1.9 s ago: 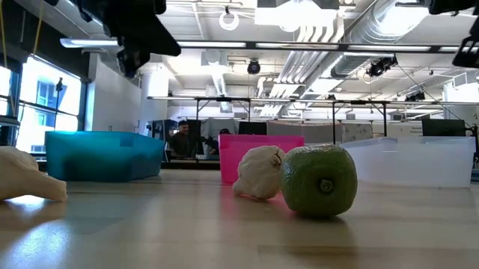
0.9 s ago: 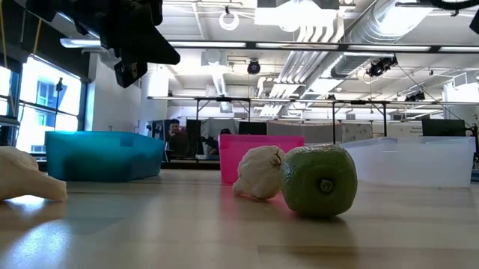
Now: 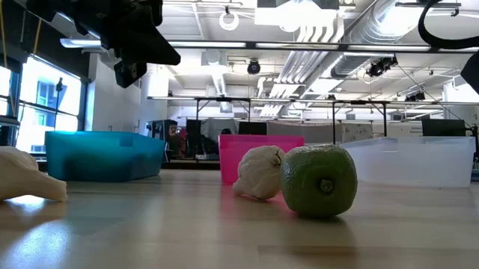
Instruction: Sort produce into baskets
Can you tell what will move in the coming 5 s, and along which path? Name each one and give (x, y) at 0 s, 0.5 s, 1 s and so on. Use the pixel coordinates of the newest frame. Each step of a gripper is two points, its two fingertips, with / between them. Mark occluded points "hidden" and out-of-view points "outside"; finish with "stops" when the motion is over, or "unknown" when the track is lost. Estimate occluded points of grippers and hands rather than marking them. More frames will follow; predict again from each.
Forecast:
yellow lemon: hidden hidden (256, 41) (231, 29) (169, 46) (130, 84) (121, 113) (121, 133) (120, 142) hidden hidden
robot's left gripper: (178, 62)/(178, 62) (177, 57)/(177, 57) (166, 26)/(166, 26) (158, 31)/(158, 31) (134, 9)/(134, 9) (110, 1)/(110, 1) (109, 11)/(109, 11) (110, 13)/(110, 13) (108, 24)/(108, 24) (108, 31)/(108, 31) (106, 36)/(106, 36)
robot's right gripper: outside outside (284, 36)/(289, 51) (227, 20)/(232, 32) (166, 35)/(174, 48) (122, 75)/(133, 85) (115, 107)/(130, 118) (116, 110)/(137, 125) (132, 111)/(136, 114) (123, 128)/(123, 128) (137, 108)/(137, 108)

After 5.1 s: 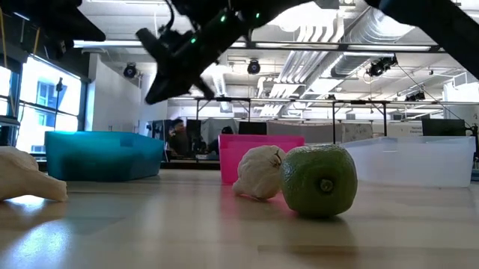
white garlic bulb: (260, 173) (260, 173) (260, 173) (260, 173) (260, 173) (260, 173) (260, 173) (256, 173) (245, 174) (244, 159) (287, 97)
robot's left gripper: (106, 41)/(106, 41) (118, 27)/(118, 27) (118, 28)/(118, 28) (121, 45)/(121, 45) (161, 53)/(161, 53) (247, 53)/(246, 46) (266, 112)/(253, 93) (282, 155)/(258, 152) (277, 178)/(247, 187) (257, 186)/(239, 191) (300, 87)/(298, 79)
robot's right gripper: (149, 99)/(149, 99) (160, 79)/(160, 79) (195, 71)/(195, 71) (271, 44)/(271, 44) (362, 35)/(362, 35) (393, 39)/(393, 39) (404, 43)/(404, 43) (408, 45)/(408, 45) (413, 50)/(413, 50) (412, 51)/(412, 51) (404, 45)/(404, 45)

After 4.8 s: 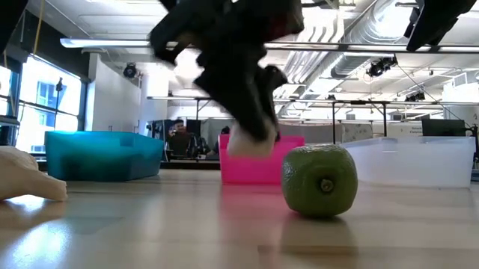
white garlic bulb: (251, 137) (342, 36) (394, 69) (404, 104) (398, 126) (349, 128) (300, 130) (267, 140) hidden hidden hidden
translucent white plastic bin: (404, 161) (404, 161) (404, 161) (404, 161) (404, 161) (391, 161) (378, 161) (370, 161) stops
robot's left gripper: (274, 143)/(265, 142) (352, 33)/(358, 21) (397, 65)/(407, 55) (406, 109)/(416, 103) (402, 121)/(412, 116) (374, 121)/(382, 117) (311, 108)/(316, 106) (276, 156)/(280, 157) (274, 156)/(283, 156) (295, 116)/(306, 111) (318, 70)/(322, 66)
robot's right gripper: (411, 51)/(411, 51) (397, 26)/(397, 26) (396, 19)/(396, 19) (396, 20)/(396, 20) (396, 20)/(396, 20) (398, 23)/(398, 23) (399, 25)/(399, 25) (399, 27)/(399, 27) (395, 55)/(395, 55) (387, 111)/(387, 111) (391, 143)/(391, 143)

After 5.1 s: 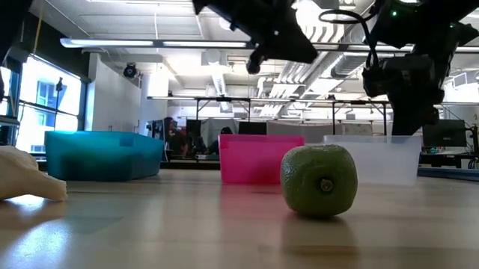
translucent white plastic bin: (373, 160) (385, 161) stops
white garlic bulb: hidden hidden hidden hidden hidden hidden hidden (314, 89) (240, 131) (247, 142) hidden
robot's left gripper: (314, 61)/(316, 58) (285, 51)/(286, 50) (245, 37)/(246, 36) (205, 38)/(205, 37) (195, 45)/(195, 44) (190, 52)/(190, 51) (190, 54)/(190, 54) (189, 64)/(189, 64) (185, 59)/(185, 58) stops
robot's right gripper: (394, 146)/(394, 146) (407, 146)/(407, 146) (418, 89)/(418, 89) outside outside outside outside (305, 81)/(307, 84) (238, 129)/(240, 129) (243, 143)/(243, 143) (241, 144)/(243, 143)

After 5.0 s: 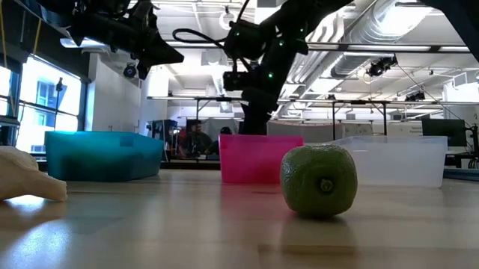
beige ginger root: hidden hidden hidden hidden hidden hidden hidden hidden (282, 111) (268, 108) (256, 136)
robot's right gripper: (241, 144)/(243, 143) (252, 95)/(254, 96) (285, 84)/(287, 84) (317, 131)/(326, 129) (324, 157)/(337, 153) (325, 168)/(338, 165) (324, 170)/(333, 169) (311, 155)/(316, 155) (281, 110)/(286, 113) (270, 112)/(276, 115) (258, 140)/(264, 142)

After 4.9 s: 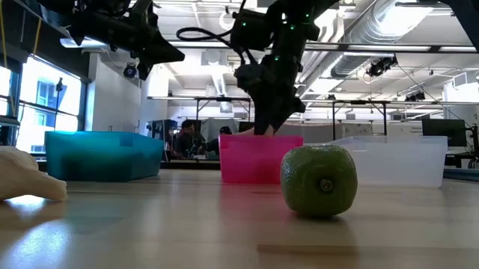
small white garlic bulb: hidden hidden hidden hidden hidden hidden (180, 123) (204, 107) (226, 98) (249, 100) (257, 125)
robot's left gripper: (185, 59)/(185, 58) (163, 101)/(163, 101) (152, 131)/(153, 130) (138, 146)/(146, 145) (144, 157)/(151, 155) (148, 157)/(149, 157) (174, 119)/(174, 119) (212, 85)/(212, 85) (226, 91)/(226, 91) (246, 89)/(246, 89) (260, 116)/(260, 116)
robot's right gripper: (258, 138)/(264, 141) (258, 140)/(263, 143) (254, 145)/(263, 148) (250, 145)/(264, 150) (250, 131)/(263, 138) (255, 103)/(267, 113) (278, 69)/(287, 80) (274, 77)/(275, 78) (256, 89)/(257, 89) (279, 95)/(279, 95) (291, 79)/(291, 79)

